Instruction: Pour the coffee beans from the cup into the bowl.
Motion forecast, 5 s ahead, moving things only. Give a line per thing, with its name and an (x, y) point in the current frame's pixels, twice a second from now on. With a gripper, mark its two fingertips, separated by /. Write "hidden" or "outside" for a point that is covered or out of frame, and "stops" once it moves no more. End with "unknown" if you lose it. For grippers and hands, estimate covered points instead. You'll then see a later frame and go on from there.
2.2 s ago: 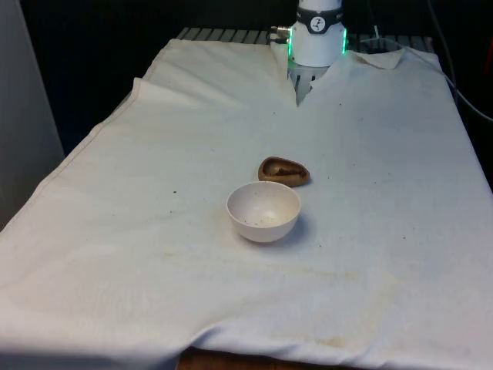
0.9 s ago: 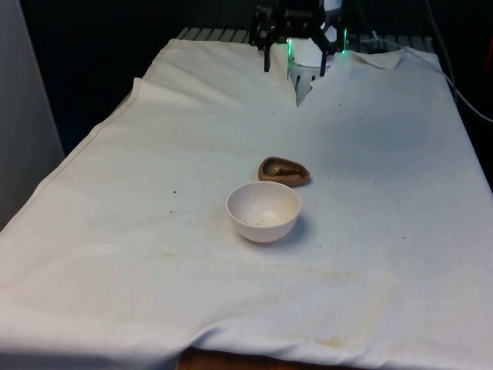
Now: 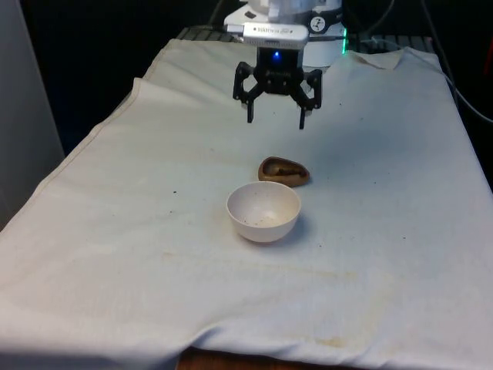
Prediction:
brown wooden cup: (283, 172) (283, 172) (283, 172) (283, 172) (283, 172) (283, 172) (283, 170) (281, 165) (280, 160) (278, 155) (277, 152)
coffee beans: (287, 171) (287, 171) (287, 171) (287, 171) (287, 171) (287, 171) (286, 169) (284, 164) (283, 158) (281, 154) (280, 150)
black robot gripper: (250, 122)/(301, 128) (243, 136)/(293, 143) (233, 148)/(283, 155) (228, 155)/(277, 160) (229, 160)/(277, 164) (231, 166)/(277, 170) (236, 168)/(273, 171) (242, 165)/(268, 166) (248, 161)/(263, 161) (250, 158)/(259, 157) (247, 155)/(257, 154)

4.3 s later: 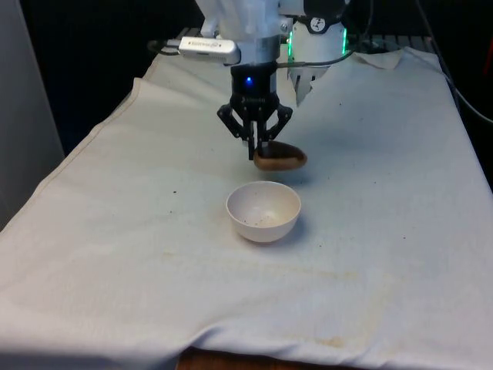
brown wooden cup: (279, 156) (278, 154) (276, 151) (271, 150) (257, 153) (244, 156) (241, 159) (238, 160) (239, 158) (240, 157) (242, 153)
coffee beans: (282, 155) (281, 152) (280, 148) (274, 148) (260, 151) (247, 155) (244, 157) (241, 158) (243, 157) (244, 156) (246, 153)
black robot gripper: (251, 159)/(260, 158) (248, 156)/(258, 155) (246, 153)/(256, 152) (239, 152)/(250, 151) (225, 153)/(237, 152) (211, 155)/(223, 153) (208, 155)/(222, 154) (206, 154)/(221, 153) (208, 149)/(223, 149) (211, 143)/(226, 144) (214, 136)/(229, 139)

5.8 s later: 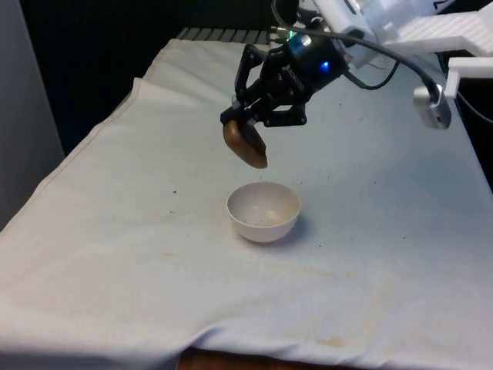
brown wooden cup: (245, 143) (246, 134) (247, 125) (250, 116) (261, 111) (272, 108) (274, 113) (284, 103) (291, 103) (290, 100) (293, 105)
coffee beans: (250, 143) (253, 136) (256, 129) (256, 132) (259, 182) (260, 220) stops
black robot gripper: (222, 119)/(234, 126) (227, 107)/(238, 114) (231, 95)/(242, 102) (236, 84)/(246, 92) (251, 79)/(261, 87) (266, 76)/(275, 85) (271, 82)/(280, 92) (283, 69)/(291, 80) (287, 68)/(295, 80) (285, 66)/(293, 77) (287, 72)/(295, 82)

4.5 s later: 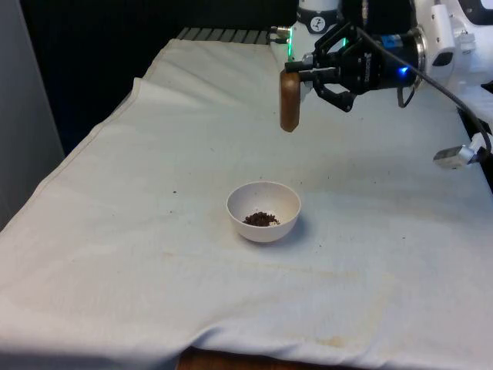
brown wooden cup: (290, 100) (293, 105) (294, 113) (290, 123) (287, 130) (286, 134) (282, 138) (273, 143) (265, 148) (259, 149) (254, 149)
black robot gripper: (285, 66)/(293, 77) (287, 72)/(295, 82) (287, 82)/(295, 90) (280, 94)/(290, 101) (275, 102)/(286, 109) (273, 108)/(284, 115) (268, 113)/(279, 119) (257, 119)/(269, 125) (247, 126)/(259, 132) (240, 129)/(252, 134) (234, 131)/(247, 137)

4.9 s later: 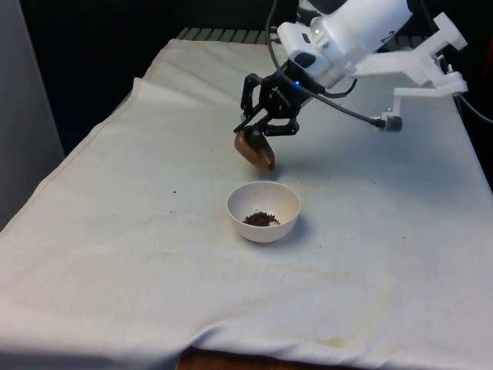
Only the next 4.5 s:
brown wooden cup: (254, 150) (253, 149) (251, 148) (249, 148) (247, 151) (245, 154) (242, 156) (240, 158) (237, 160) (236, 160)
black robot gripper: (235, 131)/(247, 136) (232, 131)/(244, 137) (230, 132)/(241, 137) (227, 133)/(239, 138) (224, 137)/(236, 141) (222, 141)/(234, 144) (220, 143)/(233, 146) (218, 141)/(233, 147) (210, 125)/(241, 141) (206, 116)/(245, 138)

